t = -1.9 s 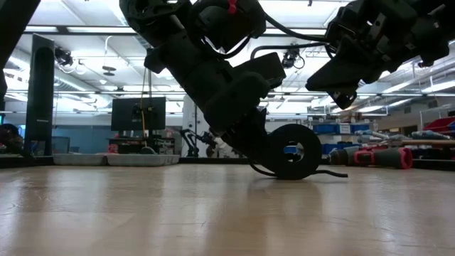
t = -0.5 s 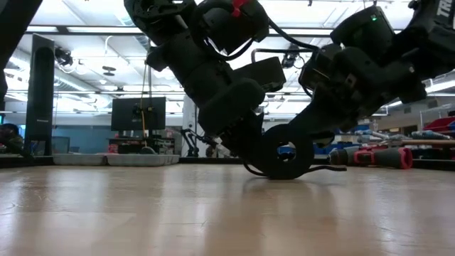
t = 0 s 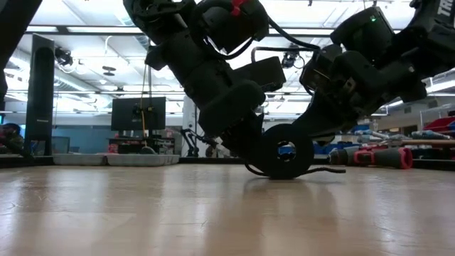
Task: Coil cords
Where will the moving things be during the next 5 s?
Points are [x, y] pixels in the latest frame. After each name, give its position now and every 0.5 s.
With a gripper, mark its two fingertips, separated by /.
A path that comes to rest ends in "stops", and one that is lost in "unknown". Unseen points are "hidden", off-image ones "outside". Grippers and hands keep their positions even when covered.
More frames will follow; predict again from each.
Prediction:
black cord spool: [285, 151] [295, 151] [306, 151] [305, 151] [302, 149] [301, 149] [301, 147] [299, 145] [297, 143] stops
black cord: [286, 158] [289, 157] [292, 156] [292, 156] [293, 156] [291, 157] [283, 156] [279, 153] stops
robot's left gripper: [278, 173]/[278, 173] [271, 158]/[274, 159] [255, 133]/[257, 133] [250, 132]/[252, 133] [261, 149]/[263, 150] [275, 170]/[279, 173] [249, 166]/[250, 169] [242, 143]/[242, 145] [242, 150]/[244, 153] [250, 145]/[252, 148] [276, 148]/[281, 151]
robot's right gripper: [287, 146]/[287, 146] [306, 148]/[305, 148] [305, 144]/[304, 145] [302, 141]/[302, 141] [299, 135]/[298, 136] [297, 134]/[297, 135] [298, 135]/[298, 135] [297, 132]/[296, 132] [291, 123]/[291, 124] stops

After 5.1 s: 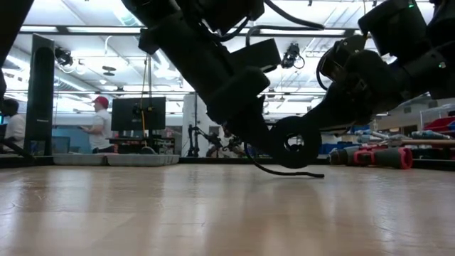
black cord spool: [294, 142] [298, 146] [301, 150] [302, 150] [300, 151] [288, 151] [255, 151] stops
black cord: [281, 151] [282, 153] [283, 154] [284, 154] [283, 154] [280, 154] [267, 154] stops
robot's left gripper: [274, 151]/[278, 154] [251, 134]/[252, 137] [259, 53]/[260, 49] [267, 30]/[269, 21] [223, 6]/outside [207, 25]/[203, 16] [173, 5]/outside outside outside outside [87, 11]/outside
robot's right gripper: [292, 129]/[292, 130] [295, 132]/[295, 133] [297, 137]/[297, 138] [297, 135]/[296, 137] [302, 134]/[300, 136] [312, 124]/[307, 128] [316, 56]/[311, 65] [312, 26]/[306, 37] stops

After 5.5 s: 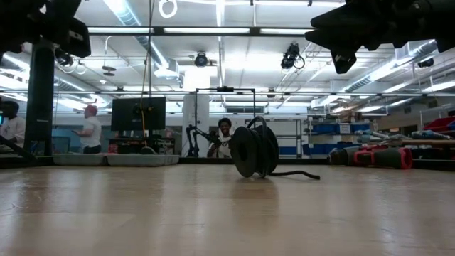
robot's right gripper: [312, 24]/[306, 36] [312, 24]/[306, 35] outside/[316, 3] outside outside/[360, 5] [373, 30]/[365, 38] [367, 36]/[360, 43] stops

